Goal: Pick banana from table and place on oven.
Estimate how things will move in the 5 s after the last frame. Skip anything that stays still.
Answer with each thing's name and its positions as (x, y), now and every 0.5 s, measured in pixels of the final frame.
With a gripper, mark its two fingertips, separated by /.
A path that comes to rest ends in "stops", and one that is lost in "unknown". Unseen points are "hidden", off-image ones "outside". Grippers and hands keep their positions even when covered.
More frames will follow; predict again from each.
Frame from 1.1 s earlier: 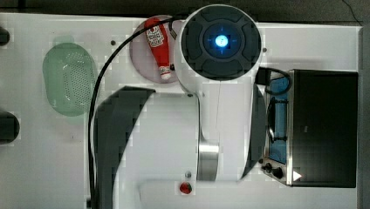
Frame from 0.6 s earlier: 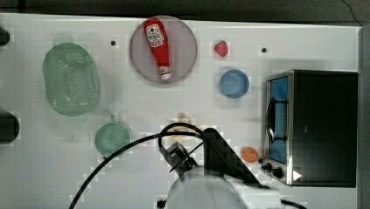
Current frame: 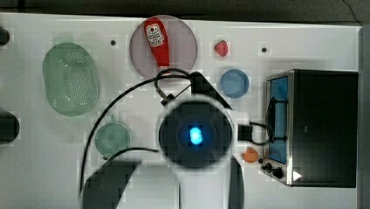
peeled yellow banana: hidden hidden (183, 126) hidden hidden hidden hidden hidden (279, 115) hidden hidden
gripper: (202, 139)/(177, 109) (199, 131)/(181, 109) (196, 129)/(180, 109) (185, 139)/(171, 121) (183, 135)/(177, 125) (183, 122)/(178, 115) (193, 112)/(186, 102) (228, 95)/(222, 83) (313, 128)/(308, 117) (340, 144)/(329, 132) (343, 144)/(318, 123)

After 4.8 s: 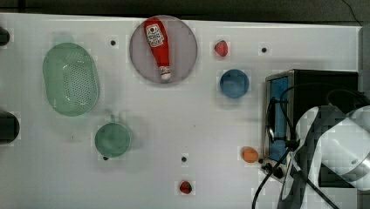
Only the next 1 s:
gripper: (340, 146)/(323, 129) (346, 140)/(316, 120) (323, 125)/(286, 97)

